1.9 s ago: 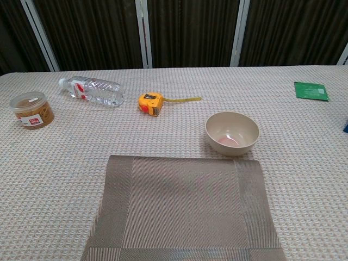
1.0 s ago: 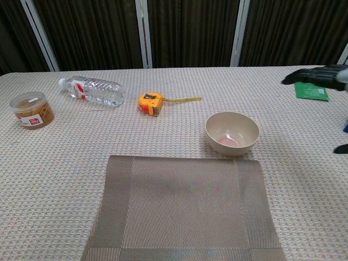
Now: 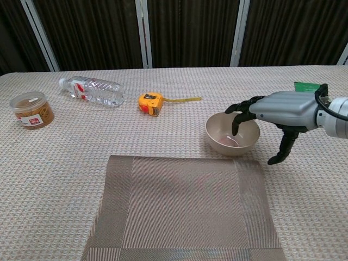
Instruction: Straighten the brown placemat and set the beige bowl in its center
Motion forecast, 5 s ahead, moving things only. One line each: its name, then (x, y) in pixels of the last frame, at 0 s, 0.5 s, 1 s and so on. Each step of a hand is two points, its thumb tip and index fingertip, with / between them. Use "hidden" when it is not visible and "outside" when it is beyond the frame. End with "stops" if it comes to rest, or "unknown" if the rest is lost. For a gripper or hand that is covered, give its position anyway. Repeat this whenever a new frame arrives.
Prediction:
beige bowl: (232, 133) (236, 130) (280, 108) (336, 125) (347, 148) (347, 152) stops
left robot hand: outside outside outside outside outside outside (20, 215)/(58, 191) (50, 252)/(85, 238) (70, 260)/(102, 257) (81, 260)/(110, 260) (82, 260)/(105, 260)
right robot hand: (269, 163)/(234, 134) (256, 150)/(248, 137) (297, 130)/(296, 119) outside outside outside outside outside outside outside outside

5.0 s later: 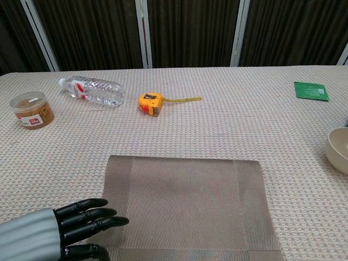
brown placemat: (184, 213) (184, 213) (185, 213) (182, 215) (183, 212) (177, 195) (157, 156) (151, 166) stops
left robot hand: (82, 260)/(105, 260) (84, 260)/(107, 260) (92, 260)/(111, 260) (95, 260)/(106, 260) (102, 243)/(109, 243) (117, 105)/(122, 99) (83, 67)/(85, 51) (69, 90)/(72, 45) outside outside outside
right robot hand: outside outside outside outside outside outside outside outside (342, 153)/(323, 85) (309, 204)/(237, 145) (259, 218)/(190, 168)

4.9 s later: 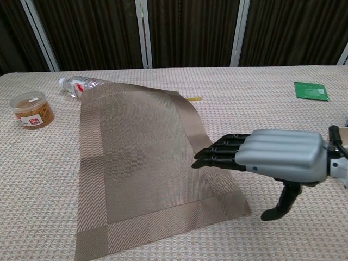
brown placemat: (151, 166) (151, 166) (151, 166) (151, 166) (151, 165) (150, 165) (150, 164) (152, 168) (163, 175) (189, 183) (236, 181)
right robot hand: (263, 217)/(194, 166) (241, 219)/(176, 173) (243, 217)/(181, 175) (245, 220)/(183, 176) (241, 217)/(183, 174) (237, 214)/(184, 176) (233, 207)/(187, 175) (230, 203)/(208, 187) (244, 208)/(235, 200) (285, 205)/(274, 196) (334, 141)/(315, 136)

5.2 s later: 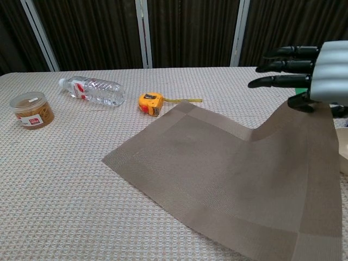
brown placemat: (244, 176) (247, 158) (250, 156) (250, 159) (250, 160) (250, 160) (250, 160) (250, 160) (251, 160) (248, 167) (232, 183)
left robot hand: outside outside outside (7, 144)/(43, 71) (62, 147)/(102, 86) (107, 162)/(141, 123) (118, 172)/(147, 141) (132, 173)/(158, 151) (144, 159)/(156, 161) (147, 153)/(151, 160) (125, 157)/(128, 171)
right robot hand: (332, 113)/(312, 110) (332, 91)/(309, 89) (336, 73)/(273, 66) outside outside outside outside outside outside outside outside

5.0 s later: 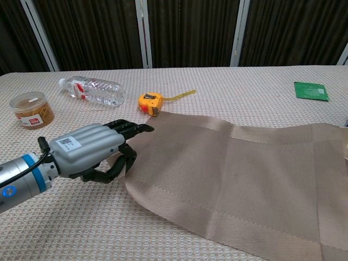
brown placemat: (231, 184) (195, 196) (178, 202) (175, 203) (175, 203) (175, 203) (175, 203) (175, 203) (175, 203) (175, 204) (172, 203)
left robot hand: (123, 158)/(127, 171) (75, 174)/(78, 189) (57, 213)/(58, 228) (33, 239)/(84, 205) outside outside outside outside outside outside outside
right robot hand: outside outside outside outside outside (331, 121)/(293, 71) (265, 141)/(235, 115) (271, 156)/(251, 138) (279, 161)/(260, 144) (280, 164)/(264, 148) (274, 162)/(262, 144)

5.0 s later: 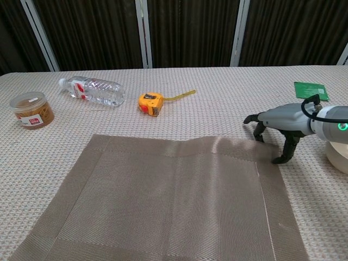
beige bowl: (347, 152) (347, 152) (347, 152) (347, 152) (347, 152) (347, 152) (347, 152) (347, 152) (347, 152) (335, 148) (314, 136)
right robot hand: (274, 162)/(262, 144) (269, 157)/(260, 139) (266, 150)/(264, 136) (264, 140)/(262, 127) (260, 133)/(251, 112) (275, 130)/(252, 92) (333, 150)/(319, 116) (347, 166)/(345, 144) (347, 170)/(347, 158) (347, 168)/(347, 159) (338, 161)/(338, 154)

